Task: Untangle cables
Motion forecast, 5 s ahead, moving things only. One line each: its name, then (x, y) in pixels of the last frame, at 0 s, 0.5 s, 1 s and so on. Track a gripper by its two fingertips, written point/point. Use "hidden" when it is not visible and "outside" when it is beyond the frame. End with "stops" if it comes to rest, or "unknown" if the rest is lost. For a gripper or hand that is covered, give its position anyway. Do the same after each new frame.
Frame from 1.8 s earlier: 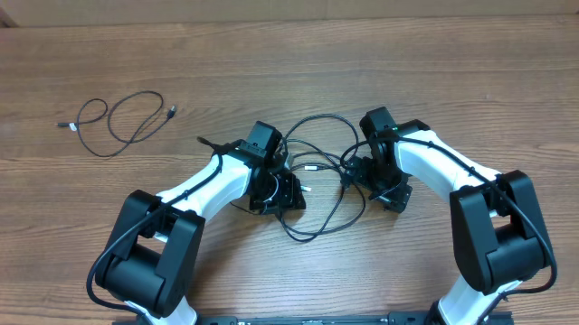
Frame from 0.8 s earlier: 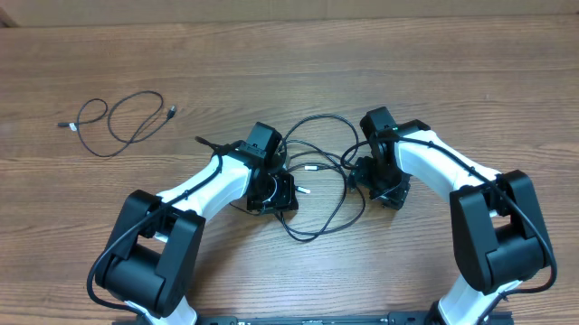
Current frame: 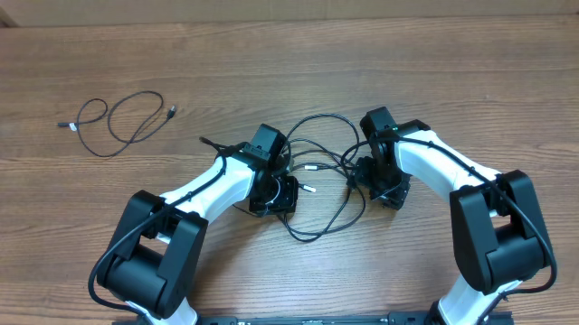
long black cable with white tag: (314, 176) (311, 165) (308, 143) (279, 129) (185, 135) (162, 124) (164, 125) (193, 144) (222, 162) (229, 172) (230, 180)
short black USB cable: (326, 190) (327, 183) (324, 169) (319, 162) (300, 170) (330, 162) (386, 166) (364, 171) (341, 176) (335, 176) (332, 175)
robot's left gripper: (293, 210)/(293, 210) (298, 187)/(298, 187) (306, 126)/(306, 126) (263, 69)/(263, 69) (118, 62)/(118, 62) (103, 57)/(103, 57) (114, 64)/(115, 64) (191, 59)/(191, 59) (211, 78)/(211, 78) (212, 130)/(213, 130) (225, 164)/(225, 164)
robot's right gripper: (355, 190)/(385, 204) (363, 193)/(377, 200) (366, 195)/(374, 198) (369, 195)/(371, 196) (378, 193)/(379, 193) (429, 184)/(430, 185) (469, 193)/(469, 193) (443, 193)/(445, 195) (416, 191)/(418, 194) (409, 190)/(414, 194) (394, 192)/(398, 195)

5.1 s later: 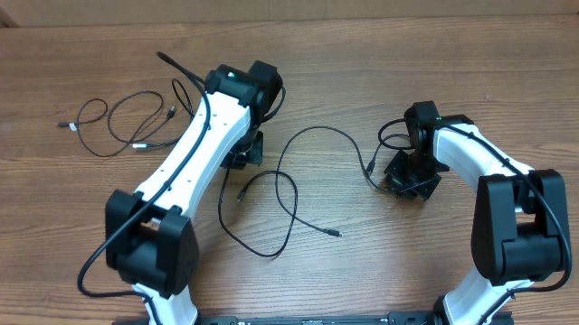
long black cable with white tag: (231, 181) (228, 181) (230, 181) (238, 182) (252, 186) stops
robot's left gripper: (227, 167)/(228, 167) (225, 170)/(237, 171) (243, 176)/(267, 178) (254, 198)/(282, 201) (257, 214)/(291, 220) (253, 215)/(293, 222) (251, 200)/(290, 206) (271, 194)/(311, 197) (241, 195)/(278, 197) (247, 197)/(265, 198) (259, 194)/(259, 194)
robot's right gripper: (393, 192)/(398, 195) (391, 191)/(398, 195) (383, 184)/(399, 196) (381, 183)/(400, 196) (379, 181)/(400, 196) (378, 180)/(400, 196) (378, 180)/(400, 196) (378, 180)/(400, 196) (377, 179)/(400, 196) (377, 179)/(400, 196) (374, 175)/(403, 196)

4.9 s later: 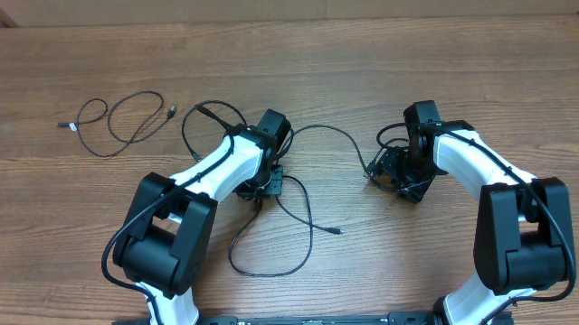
long black cable with white tag: (255, 186) (256, 183) (256, 168) (233, 131) (165, 95) (115, 119) (112, 136) stops
robot's left gripper: (258, 194)/(261, 194) (258, 194)/(259, 194) (249, 174)/(249, 174) (207, 127)/(207, 127) (125, 95)/(125, 95) (86, 127)/(86, 127) (81, 147)/(115, 128) (116, 137)/(155, 117) (101, 107)/(145, 87) (163, 148)/(199, 128) (196, 164)/(234, 150)
robot's right gripper: (376, 178)/(400, 196) (373, 172)/(405, 197) (373, 164)/(405, 188) (373, 148)/(404, 171) stops

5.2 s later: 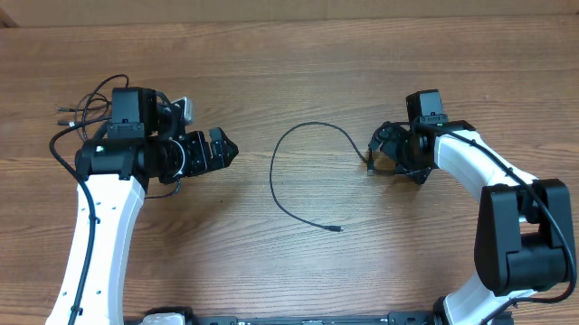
short black USB cable: (329, 167) (328, 166) (328, 163) (327, 161) (327, 161) (327, 161) (323, 173) (318, 189) (312, 199) stops
robot's right gripper: (373, 146)/(404, 170) (365, 162)/(397, 185) (361, 148)/(392, 167) (355, 136)/(386, 154) (351, 123)/(384, 137) (337, 142)/(370, 152) (319, 170)/(352, 181) (283, 209)/(320, 214) (272, 212)/(307, 218) (336, 166)/(374, 177) (391, 149)/(428, 168)

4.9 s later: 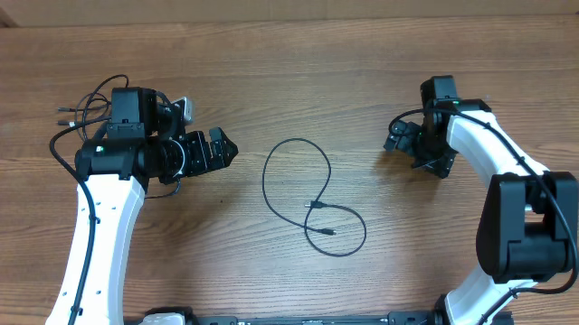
short black USB cable: (312, 200) (312, 200) (312, 200) (312, 200) (312, 200) (312, 200) (312, 200) (312, 200) (312, 200) (308, 199) (291, 193)
robot's left gripper: (198, 164)/(236, 150) (198, 162)/(236, 145) (235, 181)/(277, 168) (280, 204)/(306, 197) (294, 214)/(296, 213) (291, 221)/(301, 220) (295, 219)/(302, 218) (302, 226)/(310, 226) (302, 226)/(309, 226) (305, 225)/(305, 225) (274, 190)/(274, 190)

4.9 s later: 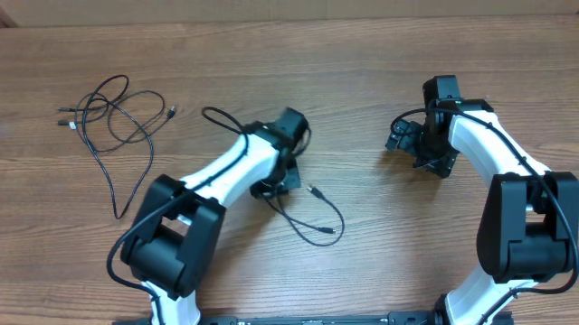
short black USB cable: (292, 193) (288, 191) (295, 184) (305, 175) (313, 167) (316, 163) (320, 164) stops
robot's left gripper: (278, 193)/(279, 193) (262, 201)/(276, 198) (272, 219)/(292, 212) (296, 200)/(299, 199) (300, 181)/(300, 181) (300, 182)/(302, 182) (309, 195)/(327, 194) (314, 212)/(346, 205) (314, 212)/(350, 204) stops

